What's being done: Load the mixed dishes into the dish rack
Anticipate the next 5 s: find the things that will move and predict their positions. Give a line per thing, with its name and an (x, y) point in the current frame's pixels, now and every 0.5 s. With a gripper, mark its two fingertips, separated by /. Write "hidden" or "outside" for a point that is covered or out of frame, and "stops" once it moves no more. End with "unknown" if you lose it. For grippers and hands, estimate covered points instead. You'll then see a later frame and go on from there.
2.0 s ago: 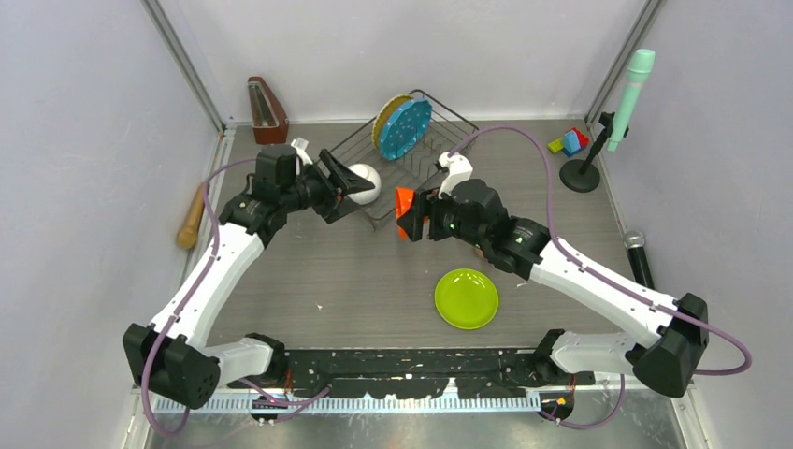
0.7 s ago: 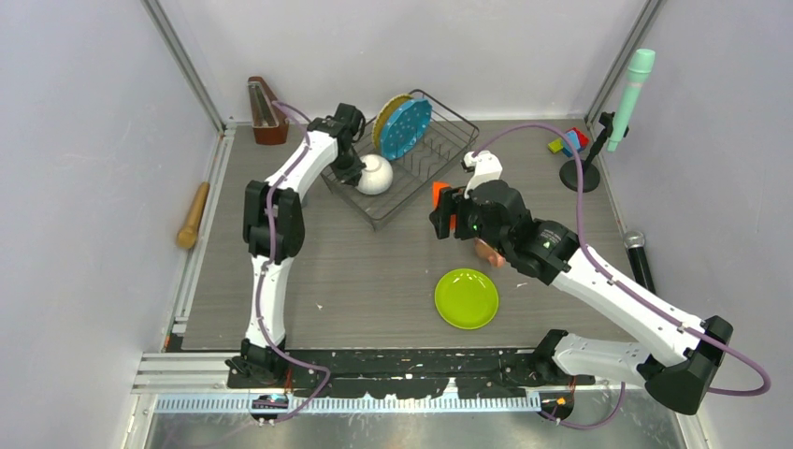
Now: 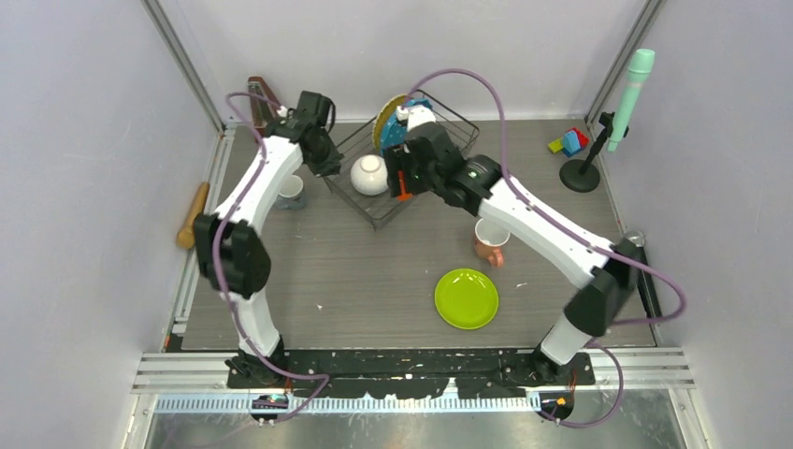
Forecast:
wire dish rack: (398, 159) (398, 159) (398, 159) (398, 159) (398, 159) (398, 159) (398, 159) (396, 163) (394, 176) (398, 194) (399, 197)
yellow plate: (395, 123) (395, 123) (395, 123) (395, 123) (395, 123) (395, 123) (395, 123) (394, 127) (397, 139) (405, 156) (406, 159)
blue dotted plate: (405, 129) (405, 129) (405, 129) (405, 129) (405, 129) (405, 129) (405, 129) (404, 133) (407, 149) (416, 171) (418, 175)
white bowl: (369, 175) hidden hidden hidden hidden (368, 170) (368, 170) (365, 173) (363, 184) (365, 201) (365, 203)
orange bowl: (404, 182) (382, 187) (383, 196) (383, 197) (381, 205) (380, 206) (380, 206) (375, 209) (367, 222) (364, 241) (363, 244)
robot's left gripper: (336, 172)/(337, 171) (304, 196)/(306, 195) (285, 221)/(287, 220) (288, 224)/(290, 223) (290, 224)/(293, 223) (315, 229)/(334, 218) (347, 229)/(369, 209) (358, 216)/(363, 211) (343, 237)/(344, 237) (330, 242)/(354, 233) (327, 229)/(356, 222)
robot's right gripper: (391, 181)/(420, 173) (367, 183)/(393, 171) (374, 200)/(396, 186) (369, 200)/(398, 183) (360, 197)/(391, 184) (383, 192)/(409, 185) (429, 182)/(466, 179) (474, 219)/(513, 221) (474, 232)/(512, 235) (492, 239)/(524, 246) (486, 271)/(517, 280)

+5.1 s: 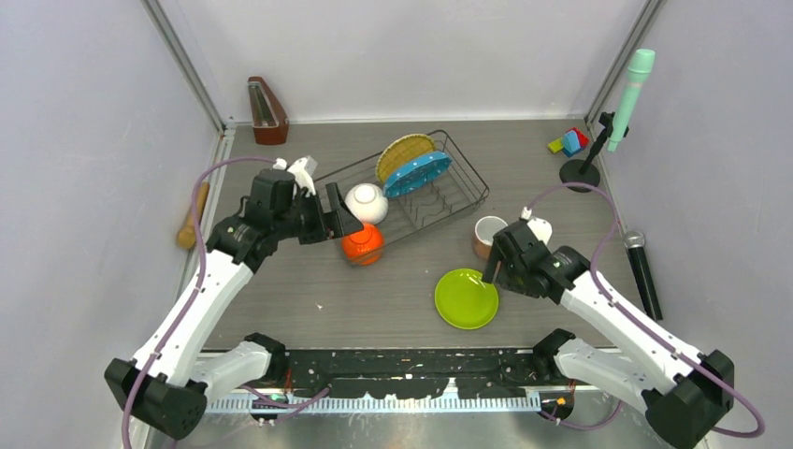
pink mug: (491, 239) (491, 239) (491, 239) (492, 227) (475, 207) (441, 184) (419, 162) (413, 158) (413, 160) (400, 165) (378, 173)
robot's left gripper: (336, 232)/(363, 226) (353, 249)/(379, 247) (354, 249)/(379, 246) (359, 246)/(384, 242) (382, 235)/(403, 226) (381, 193)/(392, 180) (395, 177)/(394, 159) (401, 175)/(398, 155) (406, 172)/(405, 160) (402, 175)/(402, 160) (356, 179)/(374, 170)
robot's right gripper: (488, 276)/(517, 286) (489, 267)/(510, 271) (494, 256)/(504, 257) (498, 250)/(503, 251) (480, 226)/(485, 227) (450, 206)/(454, 208) (426, 182)/(427, 185) (422, 180)/(423, 183) (419, 184)/(420, 187) (420, 185)/(430, 199) (434, 198)/(453, 212)

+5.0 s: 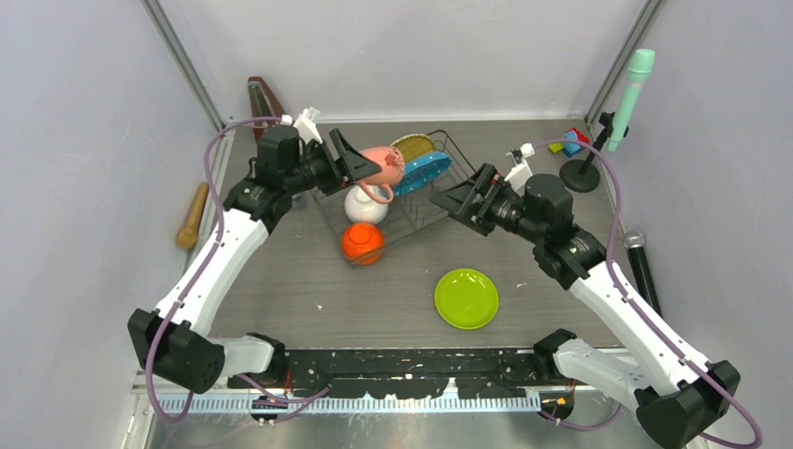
pink mug: (379, 170) (374, 200) (386, 210) (386, 209) (384, 208) (389, 212) (395, 215) stops
robot's left gripper: (361, 177)/(378, 168) (355, 206)/(378, 204) (363, 206)/(387, 209) (360, 198)/(385, 204) (364, 210)/(389, 197) (366, 225)/(377, 200) (392, 234)/(399, 210) (398, 234)/(405, 210) (388, 234)/(400, 200) (357, 233)/(370, 196) (294, 229)/(322, 204)
robot's right gripper: (433, 197)/(450, 211) (452, 207)/(476, 218) (463, 213)/(490, 223) (469, 216)/(498, 225) (469, 216)/(498, 226) (471, 220)/(499, 229) (478, 224)/(503, 232) (479, 234)/(505, 241) (481, 233)/(506, 239) (476, 234)/(502, 241) (484, 257)/(512, 271)

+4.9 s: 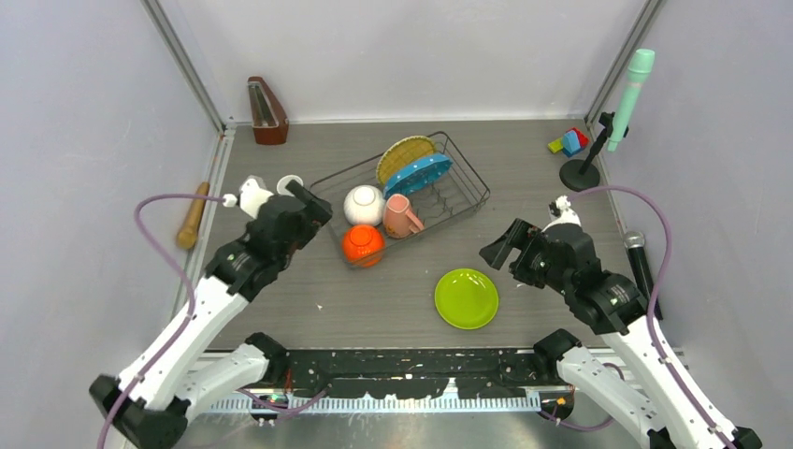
lime green plate: (466, 299) (466, 299) (461, 294) (460, 281) (445, 252) (435, 256) (435, 254) (448, 222) (435, 179) (440, 181) (436, 192)
robot's left gripper: (300, 230)/(327, 203) (339, 240)/(369, 235) (348, 245)/(375, 244) (361, 243)/(384, 244) (386, 234)/(405, 233) (401, 225)/(415, 224) (419, 232)/(419, 232) (431, 198)/(432, 198) (426, 159)/(427, 160) (433, 164)/(433, 165) (438, 175)/(438, 176)
robot's right gripper: (482, 251)/(510, 264) (486, 285)/(511, 303) (481, 300)/(494, 310) (487, 292)/(487, 292) (480, 254)/(481, 255) (471, 257)/(471, 257) (469, 253)/(471, 253) (500, 231)/(532, 241) (527, 228)/(559, 242) stops

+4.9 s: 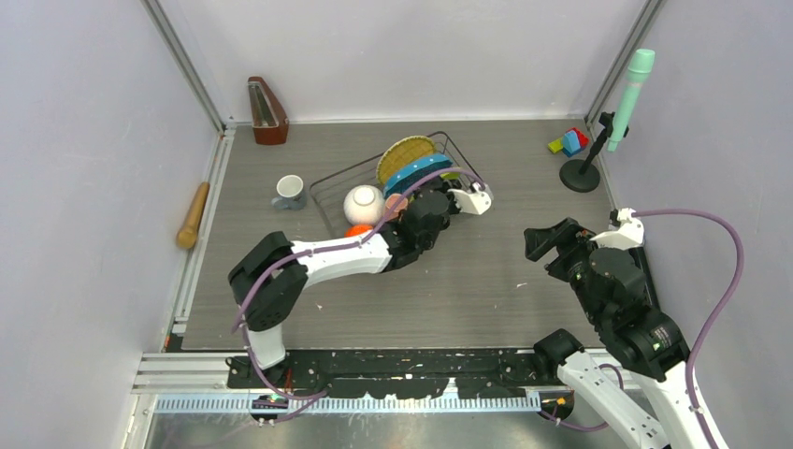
grey-blue mug: (289, 192) (289, 192) (289, 192) (289, 192) (289, 192) (289, 192) (289, 192) (292, 195) (285, 176) (334, 153) (400, 152)
robot's left gripper: (435, 173)/(436, 174) (437, 184)/(438, 184) (407, 168)/(424, 190) (395, 158)/(418, 181) (327, 163)/(360, 170) (272, 184)/(294, 173) (274, 201)/(288, 189) (284, 198)/(285, 198) (268, 182)/(269, 182) (320, 161)/(320, 161) (379, 151)/(380, 150)
robot's right gripper: (527, 230)/(558, 244) (528, 231)/(558, 246) (526, 232)/(555, 246) (522, 234)/(551, 248) (516, 234)/(546, 248) (508, 232)/(537, 245) (508, 236)/(538, 248) (508, 236)/(537, 248) (479, 236)/(507, 245) (451, 228)/(472, 238) (441, 188)/(446, 215)

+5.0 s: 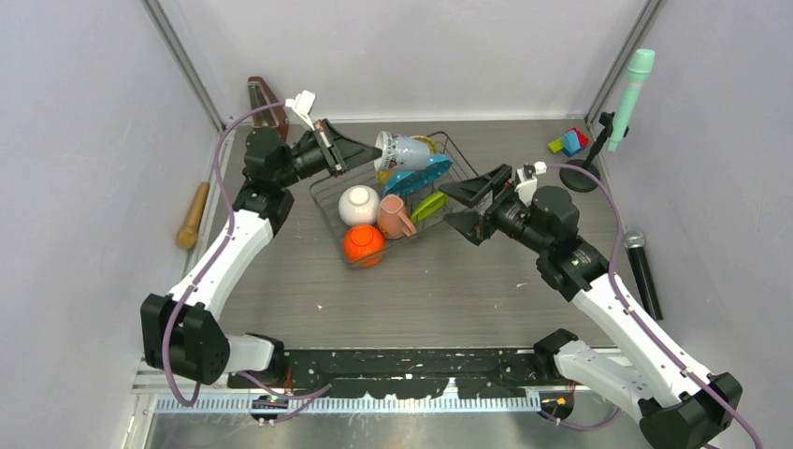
grey-blue mug: (403, 153) (416, 154) (419, 155) (417, 160) (402, 174) (398, 186) (401, 195) (404, 201) (407, 200) (410, 196) (424, 177)
robot's left gripper: (380, 150)/(380, 150) (393, 150)/(393, 150) (397, 151)/(397, 151) (394, 158)/(395, 158) (375, 180)/(375, 179) (377, 200)/(377, 199) (380, 206)/(380, 205) (383, 214)/(383, 213) (388, 212)/(388, 211) (390, 223)/(394, 198) (374, 225)/(380, 190)
robot's right gripper: (441, 187)/(445, 214) (443, 159)/(435, 190) (443, 156)/(434, 186) (450, 178)/(458, 189) (447, 198)/(470, 177) (431, 227)/(445, 186) (419, 222)/(431, 180) (413, 220)/(423, 179) (412, 220)/(419, 184) (413, 214)/(419, 188) (449, 168)/(469, 168)

